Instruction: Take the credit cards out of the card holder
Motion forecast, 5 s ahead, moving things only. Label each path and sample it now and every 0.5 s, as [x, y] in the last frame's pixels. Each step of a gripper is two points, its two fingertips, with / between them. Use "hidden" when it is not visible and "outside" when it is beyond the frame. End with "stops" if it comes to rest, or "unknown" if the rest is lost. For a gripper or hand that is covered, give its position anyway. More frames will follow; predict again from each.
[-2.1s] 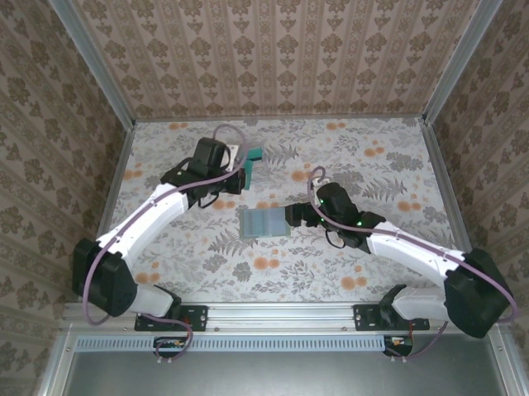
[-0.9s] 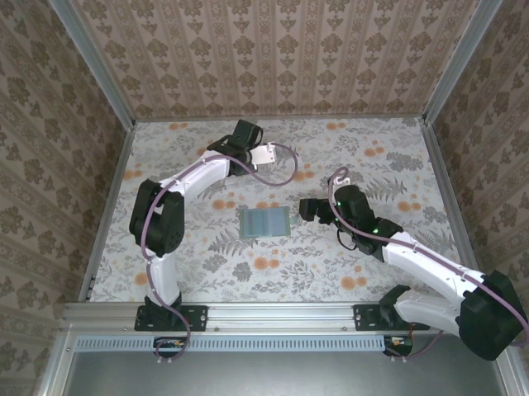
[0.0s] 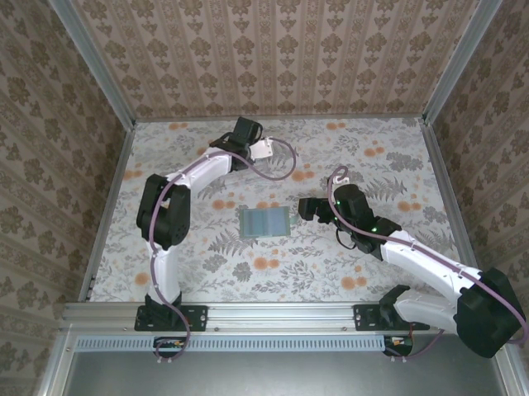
robot's left gripper: [242, 149]/[244, 154] [238, 144]/[240, 150] [203, 142]/[216, 148] [204, 215]/[220, 207] [234, 229]/[248, 223] [242, 227]/[255, 222] [244, 226]/[257, 221] [245, 224]/[258, 220] [249, 226]/[261, 222] [253, 226]/[269, 221] [247, 219]/[265, 216]
robot's right gripper: [303, 201]/[330, 200] [302, 202]/[329, 201] [291, 211]/[317, 208] [278, 219]/[285, 217] [284, 223]/[293, 221] stops

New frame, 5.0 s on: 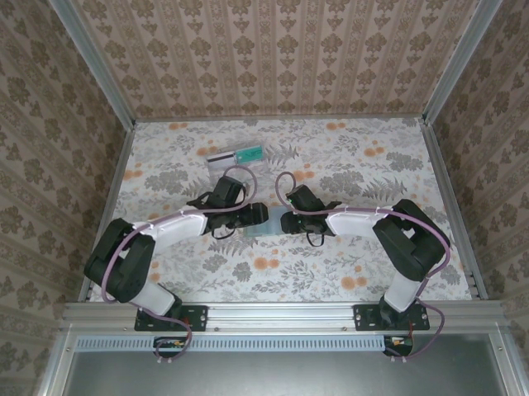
robot's left gripper: [247, 220]/[265, 216] [249, 224]/[266, 221] [255, 223]/[272, 218] [260, 223]/[277, 218] [265, 223]/[281, 219] [253, 213]/[266, 210] [267, 224]/[272, 223] stops
robot's right gripper: [285, 224]/[294, 223] [285, 224]/[294, 223] [285, 224]/[294, 223] [285, 224]/[294, 223] [290, 222]/[299, 221] [295, 217]/[302, 216] [286, 217]/[287, 217] [284, 219]/[284, 219] stops

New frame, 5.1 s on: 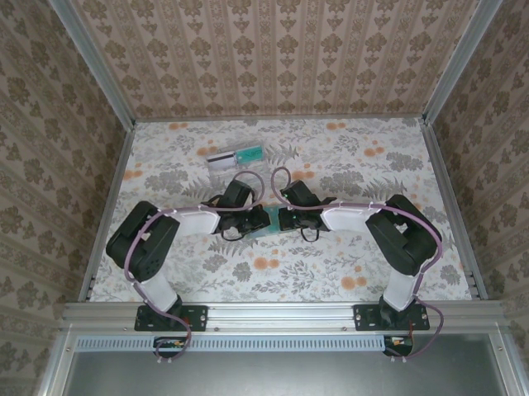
teal credit card: [273, 219] [269, 220] [263, 222] [257, 223] [251, 224] [252, 224] [252, 224] [252, 224] [251, 222] [243, 215] [236, 207]
robot's left gripper: [267, 224]/[268, 223] [262, 225]/[264, 224] [251, 226]/[253, 225] [240, 223]/[243, 222] [236, 196]/[238, 195] [240, 228]/[245, 226] [244, 228]/[250, 225] [245, 228]/[250, 226] [247, 227]/[247, 227] [239, 222]/[239, 222] [232, 212]/[232, 212]
robot's right gripper: [282, 220]/[283, 220] [281, 220]/[282, 220] [281, 220]/[282, 220] [281, 220]/[283, 220] [285, 212]/[294, 210] [273, 221]/[276, 220] [258, 222]/[259, 222] [259, 226]/[260, 225] [259, 225]/[260, 225] [260, 226]/[266, 225] [263, 215]/[273, 212]

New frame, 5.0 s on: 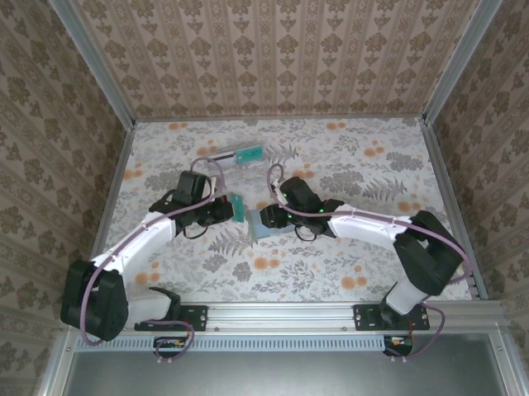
teal credit card: [236, 207] hidden hidden hidden hidden [249, 154] stops
robot's left gripper: [232, 212]/[232, 212] [240, 181]/[241, 181] [246, 164]/[246, 164] [247, 154]/[247, 155] [245, 159]/[245, 159] [243, 154]/[244, 158] [239, 147]/[242, 154] [208, 131]/[221, 141] [160, 179]/[193, 177] [147, 194]/[177, 188] [151, 195]/[180, 191]
robot's right gripper: [263, 216]/[273, 213] [287, 205]/[314, 199] [297, 199]/[325, 195] [299, 197]/[327, 195] [299, 198]/[327, 196] [299, 198]/[327, 196] [299, 199]/[326, 197] [299, 199]/[327, 197] [309, 192]/[339, 190] [360, 179]/[391, 182] [361, 184]/[390, 187]

